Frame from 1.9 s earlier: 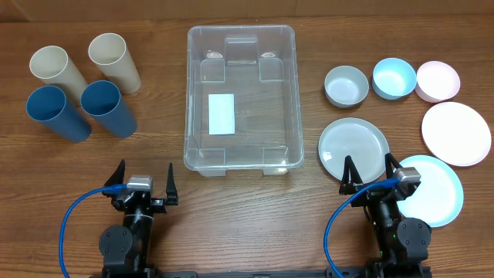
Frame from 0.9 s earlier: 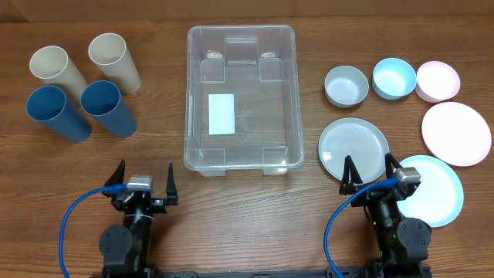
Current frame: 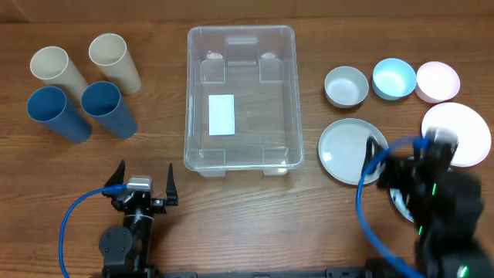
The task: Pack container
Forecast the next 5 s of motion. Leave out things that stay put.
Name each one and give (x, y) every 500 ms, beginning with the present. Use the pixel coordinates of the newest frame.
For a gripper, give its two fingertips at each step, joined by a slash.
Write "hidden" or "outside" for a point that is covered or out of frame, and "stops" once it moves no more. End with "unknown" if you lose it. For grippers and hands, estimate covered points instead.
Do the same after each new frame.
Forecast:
grey plate: (354, 151) (354, 151) (354, 151) (354, 151) (351, 149) (355, 134) (329, 100) (247, 96) (245, 130) stops
robot's right gripper: (366, 132)/(412, 139) (346, 130)/(385, 143) (373, 143)/(399, 163) (367, 162)/(387, 177) (373, 176)/(375, 177) (378, 163)/(378, 163) (389, 115)/(389, 115) (277, 95)/(277, 95) (280, 132)/(280, 132) (272, 129)/(282, 129) (268, 90)/(280, 89)

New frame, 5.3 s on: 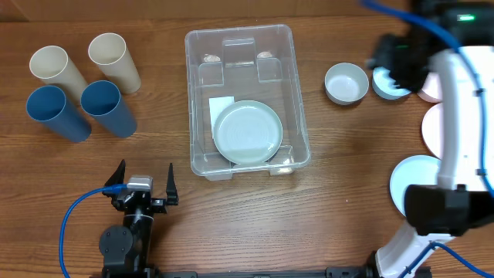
pink plate: (456, 134) (456, 134) (456, 134) (456, 134) (450, 135) (468, 120) (425, 57) (346, 91) (267, 125) (250, 131) (249, 131)
robot's right gripper: (368, 68)/(395, 81) (474, 143)/(488, 167) (463, 156)/(475, 178) (463, 166)/(468, 174) (464, 172)/(464, 172) outside (438, 83)/(438, 83) (290, 98)/(290, 98) (285, 127)/(285, 127) (277, 137)/(291, 135) (304, 79)/(322, 80)

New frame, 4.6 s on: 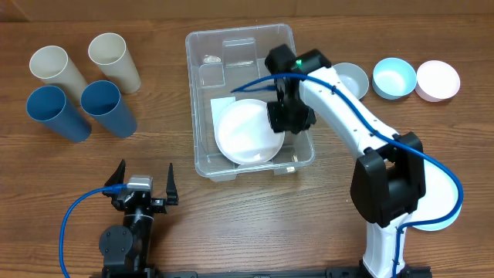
robot's right gripper: (278, 132)/(292, 130) (317, 90)/(332, 91) (316, 127)/(329, 127) (307, 126)/(320, 127) (376, 119)/(395, 126) (463, 156)/(479, 176) (439, 208)/(446, 228) (429, 211)/(434, 231) (426, 213)/(431, 232) (410, 173)/(420, 191) (382, 161)/(394, 176)

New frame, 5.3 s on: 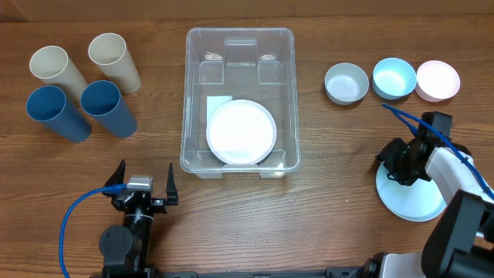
light blue plate: (412, 187) (417, 187) (369, 146) (301, 91) (261, 104) (249, 118) (246, 125) (247, 125) (245, 128) (242, 132) (242, 132)
robot's right gripper: (378, 162)/(391, 175) (387, 166)/(387, 167) (415, 124)/(415, 124) (284, 66)/(284, 66) (223, 116)/(224, 116) (212, 132)/(225, 127) (225, 114)/(240, 108) (245, 102)/(259, 96) (265, 90)/(279, 86) (259, 106)/(273, 100) (287, 53)/(315, 54)

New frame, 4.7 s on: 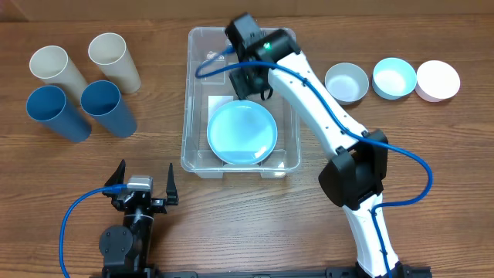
grey bowl: (347, 83) (347, 83) (347, 83) (342, 88) (309, 81) (270, 70) (251, 67) (261, 74) (264, 78) stops
robot's right gripper: (243, 92)/(264, 84) (349, 62)/(374, 72) (348, 104)/(366, 113) (357, 107)/(357, 107) (370, 52)/(370, 52) (263, 45)/(263, 45) (274, 62)/(274, 62) (273, 73)/(286, 70) (268, 46)/(288, 45) (454, 58)/(469, 78) (446, 89)/(460, 108)

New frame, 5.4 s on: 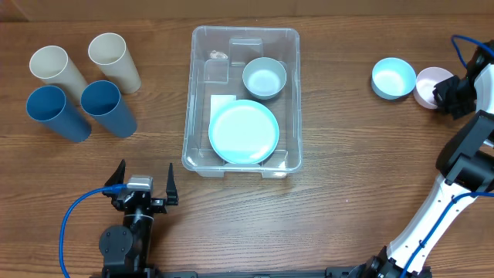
pink bowl: (435, 88) (453, 61) (370, 58) (279, 59) (265, 76) stops
light blue bowl: (394, 79) (388, 78) (388, 78) (388, 78) (388, 78) (388, 78) (386, 80) (364, 78) (296, 30) (263, 75) (263, 75)
robot's right gripper: (438, 114)/(439, 116) (461, 84)/(461, 84) (317, 29)/(318, 29) (283, 63)/(284, 63) (274, 65)/(295, 66) (394, 39)/(417, 54) (388, 91)/(406, 104) (399, 92)/(399, 92) (317, 32)/(321, 33) (291, 50)/(306, 51) (418, 45)/(449, 71)

